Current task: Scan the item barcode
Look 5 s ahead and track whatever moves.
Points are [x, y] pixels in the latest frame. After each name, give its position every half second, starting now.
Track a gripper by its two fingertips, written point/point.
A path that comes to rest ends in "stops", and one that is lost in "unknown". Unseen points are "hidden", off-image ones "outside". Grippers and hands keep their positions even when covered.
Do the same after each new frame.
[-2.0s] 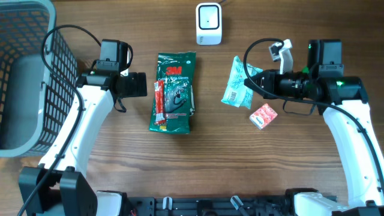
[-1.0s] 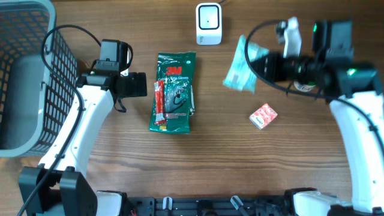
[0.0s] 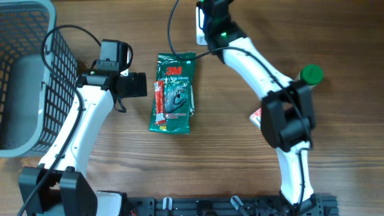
light teal wipes packet: hidden [218, 2] [209, 6] [239, 2] [273, 47] [286, 72] [286, 75] stops
robot's right gripper: outside [208, 1]/outside [202, 10]/[202, 10] outside [279, 50]/[280, 50] [273, 65]/[299, 60] [271, 65]/[288, 67] [278, 97]/[288, 103] [270, 115]/[276, 119] [267, 120]/[271, 123] [262, 117]/[267, 121]

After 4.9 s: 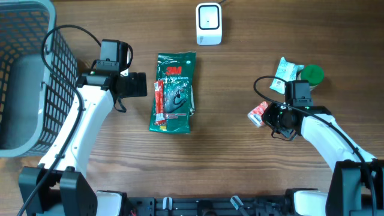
small red tissue pack: [260, 114] [258, 113] [257, 113] [256, 112] [257, 110] [256, 110] [252, 104] [251, 86] [254, 81] [249, 95] [240, 92]
robot's right gripper: [264, 118]/[267, 121] [262, 112]/[267, 117] [262, 115]/[265, 119] [261, 114]/[266, 119] [263, 113]/[263, 114] [260, 112]/[267, 118] [257, 107]/[258, 107] [258, 90]/[258, 90] [261, 85]/[261, 85] [264, 98]/[264, 97] [251, 93]/[250, 93]

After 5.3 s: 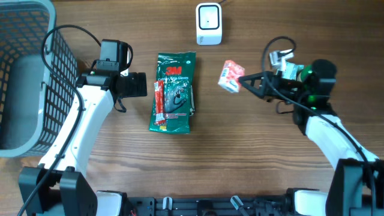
small red tissue pack: [231, 76] [221, 61] hidden hidden [265, 58] [265, 58] hidden hidden hidden hidden [250, 48]
robot's right gripper: [239, 81]/[239, 81] [228, 69]/[228, 69] [227, 6]/[227, 6] [224, 2]/[224, 2] [251, 42]/[261, 40] [264, 46]/[278, 45] [254, 68]/[271, 68] [249, 67]/[264, 65] [254, 61]/[266, 54] [254, 66]/[265, 59] [239, 44]/[240, 44]

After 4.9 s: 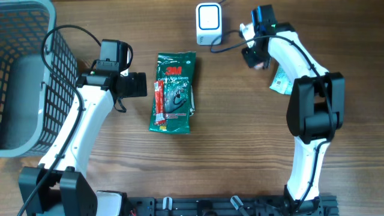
small red tissue pack: [260, 61] [217, 9] [210, 16] [234, 46] [243, 63] [252, 80] [257, 91] stops
robot's left gripper: [110, 87]/[140, 85] [110, 87]/[140, 85] [110, 87]/[140, 85] [110, 87]/[140, 86] [110, 87]/[140, 86] [110, 87]/[140, 86] [110, 87]/[140, 86] [109, 85]/[139, 81] [131, 87]/[152, 81] [156, 93]/[165, 92] [156, 92]/[162, 92]
robot's right gripper: [250, 57]/[251, 56] [213, 5]/[214, 5] [203, 16]/[203, 16] [249, 52]/[253, 53] [244, 67]/[272, 68] [174, 75]/[181, 74] [162, 90]/[171, 89] [166, 92]/[176, 90] [202, 75]/[211, 76] [226, 66]/[235, 68] [226, 66]/[235, 68]

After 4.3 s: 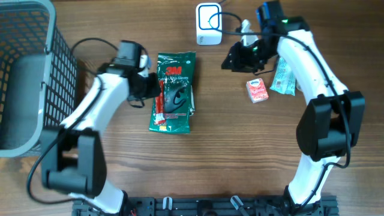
red stick sachet: [160, 103] [160, 102] [160, 102] [160, 102] [159, 103] [159, 103] [158, 103] [158, 103] [158, 103] [156, 104] [153, 107]
robot's left gripper: [152, 93]/[160, 91] [157, 89]/[164, 89] [158, 92]/[162, 92] [151, 94]/[163, 93] [154, 90]/[161, 89] [160, 91]/[165, 91] [160, 94]/[163, 94] [157, 94]/[164, 94] [156, 94]/[163, 94] [155, 97]/[160, 96] [153, 99]/[153, 99]

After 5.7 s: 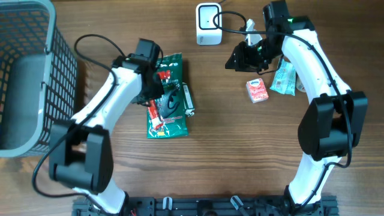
red stick sachet: [151, 107] [151, 107] [151, 107] [151, 107] [151, 107] [151, 107] [151, 107] [152, 108] [163, 69] [178, 17] hidden
robot's left gripper: [146, 98]/[155, 95] [149, 101]/[149, 101] [141, 103]/[153, 100] [104, 74]/[118, 65] [86, 77]/[109, 58] stops
robot's right gripper: [226, 67]/[234, 69] [226, 67]/[235, 69] [216, 75]/[225, 76] [170, 104]/[179, 100] [151, 111]/[152, 110] [150, 112]/[156, 109] [151, 119]/[158, 115] [154, 120]/[159, 118] [168, 86]/[169, 85] [210, 19]/[210, 18] [227, 2]/[228, 1]

